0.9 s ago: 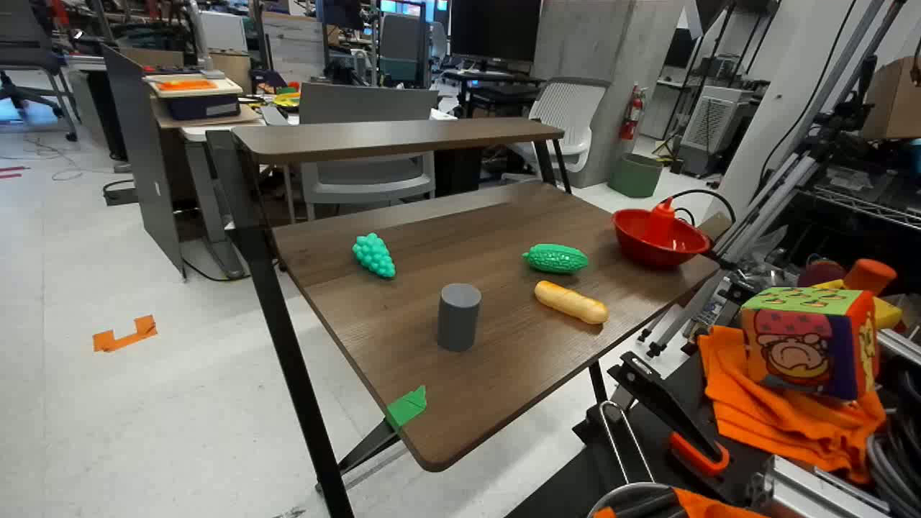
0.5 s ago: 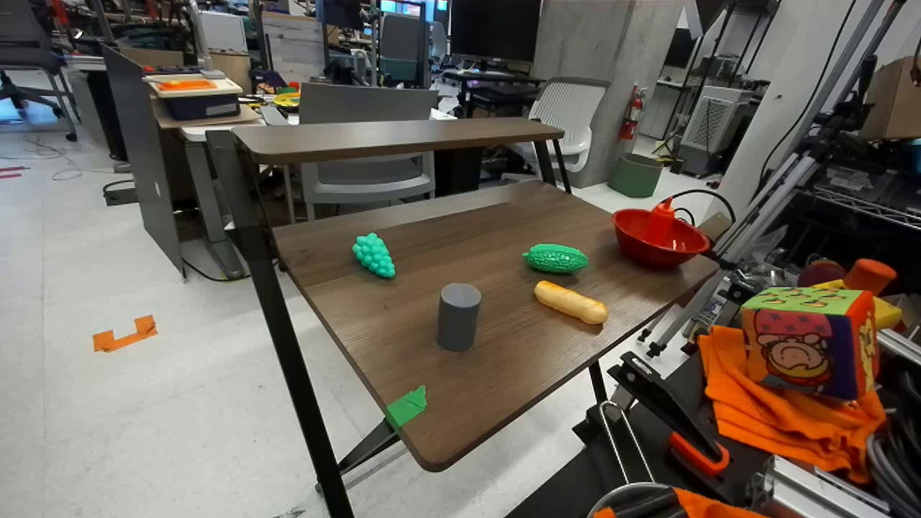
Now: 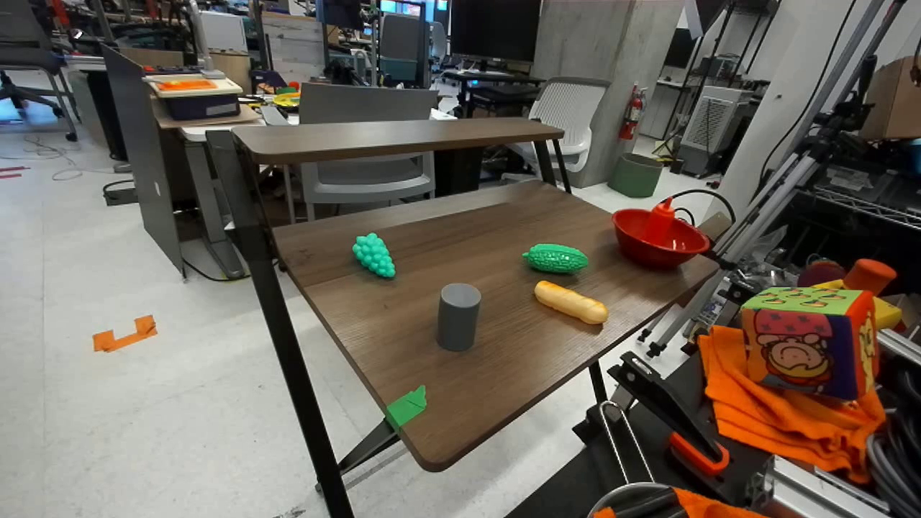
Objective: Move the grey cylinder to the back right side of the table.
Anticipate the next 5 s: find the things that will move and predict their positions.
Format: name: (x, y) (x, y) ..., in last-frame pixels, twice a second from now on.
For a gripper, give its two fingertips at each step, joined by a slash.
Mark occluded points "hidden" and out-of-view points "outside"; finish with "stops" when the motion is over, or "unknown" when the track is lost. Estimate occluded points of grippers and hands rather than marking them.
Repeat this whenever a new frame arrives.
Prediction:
grey cylinder: (459, 317) (459, 317) (459, 317) (459, 317) (459, 317) (458, 315) (456, 312) (472, 248) (501, 143) (531, 145) (540, 192)
gripper: outside outside (603, 91)/(548, 95) (536, 183)/(478, 204) (524, 244)/(467, 279) (513, 279)/(457, 319) (488, 308)/(453, 335) (458, 250)/(436, 262) (507, 108)/(486, 110) (545, 153)/(528, 156) (556, 204)/(540, 209)

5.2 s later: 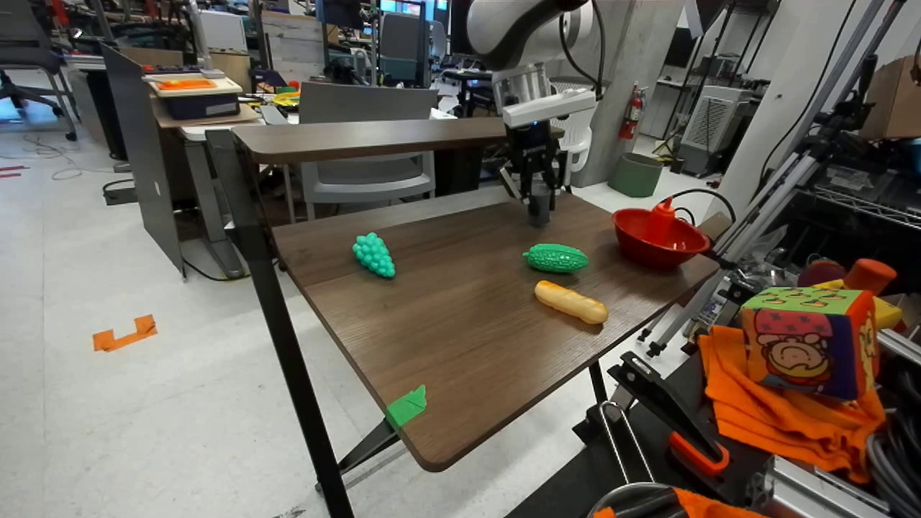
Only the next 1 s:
gripper: (551, 211)/(536, 215) (551, 210)/(530, 218) (533, 133)/(496, 148)

